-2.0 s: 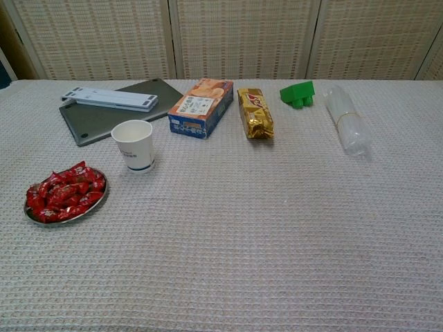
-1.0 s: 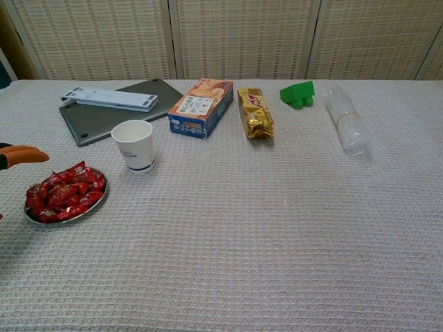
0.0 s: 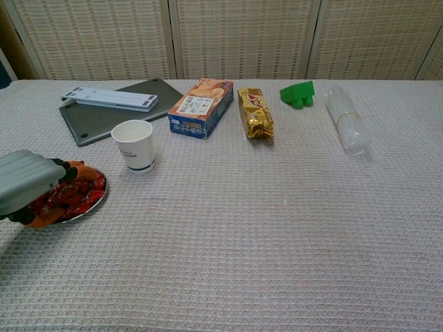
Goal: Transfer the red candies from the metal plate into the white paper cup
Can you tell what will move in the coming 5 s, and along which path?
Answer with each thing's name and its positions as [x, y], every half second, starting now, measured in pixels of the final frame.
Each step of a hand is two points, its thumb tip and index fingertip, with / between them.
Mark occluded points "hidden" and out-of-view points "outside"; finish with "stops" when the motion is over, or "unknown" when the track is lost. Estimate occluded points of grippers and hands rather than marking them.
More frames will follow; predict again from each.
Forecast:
red wrapped candy: [64, 193] [60, 194] [59, 176] [87, 119] [130, 110] [139, 116] [138, 117] hidden hidden hidden hidden
red wrapped candy: [35, 200] [31, 201] [30, 200] [29, 199] [29, 199] [29, 199] [29, 199] [29, 199] [29, 199] [28, 200] [24, 200]
robot hand: [64, 210]/[98, 177] [64, 210]/[71, 202] [69, 187]/[72, 183] [97, 129]/[101, 127] [138, 122]/[142, 118] [147, 127]/[155, 121] [147, 129]/[163, 113] [136, 133]/[159, 100] [90, 161]/[119, 112] [39, 199]/[70, 155] [41, 205]/[68, 176]

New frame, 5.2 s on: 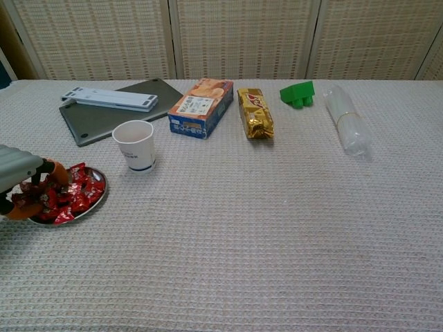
red wrapped candy: [48, 198] [50, 198] [42, 191] [42, 171] [81, 113] [135, 122] hidden hidden hidden hidden hidden
red wrapped candy: [62, 197] [62, 199] [64, 196] [61, 194] [61, 194] [61, 194] [61, 194] [61, 194] [57, 195] [52, 197] [51, 196]
red wrapped candy: [23, 201] [14, 215] stops
robot hand: [42, 207]/[67, 184] [51, 206]/[64, 192] [56, 192]/[61, 183] [55, 168]/[59, 167] [94, 110]/[98, 109] [147, 120]/[150, 118] [108, 147]/[131, 115] [71, 189]/[101, 144] [64, 209]/[91, 174] [66, 209]/[88, 185] [69, 203]/[82, 189]

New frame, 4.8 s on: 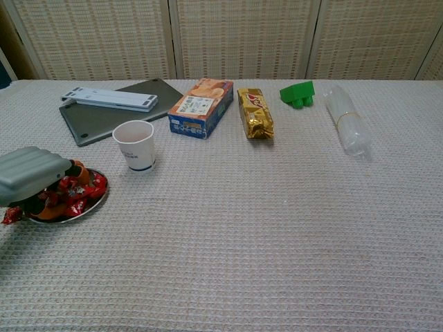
red wrapped candy: [51, 197] [50, 194] [55, 180] [79, 143] [117, 113] [133, 120] [127, 126] [128, 129] [127, 137] stops
red wrapped candy: [79, 202] [89, 206] [93, 221] stops
robot hand: [66, 206]/[86, 185] [73, 199]/[75, 196] [76, 184]/[79, 181] [100, 147]/[102, 145] [136, 117]/[138, 114] [150, 123]/[152, 121] [144, 130]/[146, 127] [144, 132]/[146, 127] [144, 129]/[162, 106] [67, 163]/[91, 129] [0, 218]/[23, 174]

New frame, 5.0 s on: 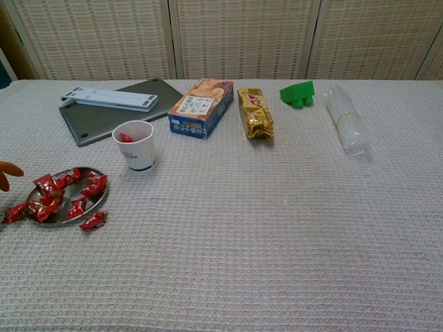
round metal plate: [66, 196] [69, 196] [87, 193] [78, 197] [73, 201] stops
red wrapped candy: [14, 214] [15, 214] [29, 217] [22, 222] [18, 221] [14, 219] [44, 162] [126, 125] [141, 128] [137, 135] [136, 136]
red wrapped candy: [46, 185] [48, 185] [62, 185] [53, 190] [48, 194] [48, 194] [46, 194] [46, 194] [46, 194] [46, 194] hidden
robot hand: [0, 218]/[23, 174] [14, 236]/[43, 190] [33, 237]/[60, 196] [32, 229]/[42, 211] [33, 224]/[35, 213] [30, 221]/[37, 205] [60, 164]/[66, 151] [137, 129]/[146, 115] [136, 144]/[152, 126] [101, 182]/[125, 154] [100, 225]/[128, 197]

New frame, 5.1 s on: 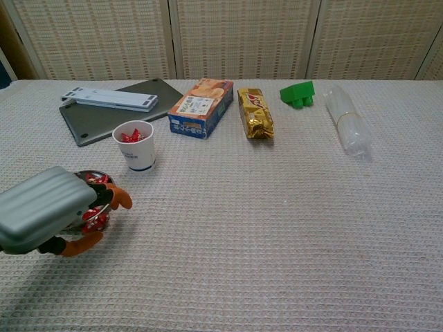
red wrapped candy: [95, 223] [95, 223] [99, 186] [109, 124] [136, 125] [134, 131] stops
red wrapped candy: hidden hidden hidden [44, 189] [44, 189] [44, 189] [44, 189] [44, 189] [44, 191] [40, 193] [33, 197]
robot hand: [102, 234]/[129, 207] [93, 232]/[111, 214] [101, 192]/[112, 182] [114, 128]/[120, 122] [138, 129]/[145, 120] [131, 130]/[146, 111] [99, 150]/[121, 120] [50, 187]/[78, 155] [42, 206]/[73, 180] [40, 209]/[65, 191] [43, 206]/[55, 198]

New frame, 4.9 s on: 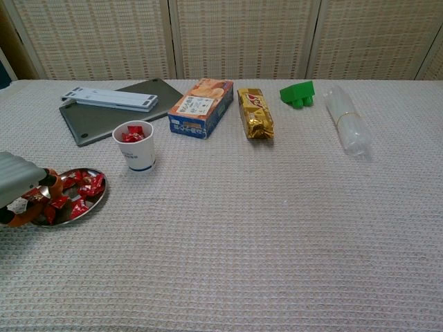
red wrapped candy: [34, 196] [29, 204] [32, 199] [93, 144] [129, 122] [134, 120] [126, 122] [124, 128] [125, 131] stops
robot hand: [42, 205]/[55, 197] [48, 207]/[51, 201] [57, 202]/[55, 197] [114, 148]/[112, 143] [148, 125]/[153, 116] [154, 123]/[172, 99] [145, 127]/[168, 95] [140, 131]/[166, 89] [140, 127]/[166, 74] [100, 157]/[126, 106] [68, 194]/[93, 155]

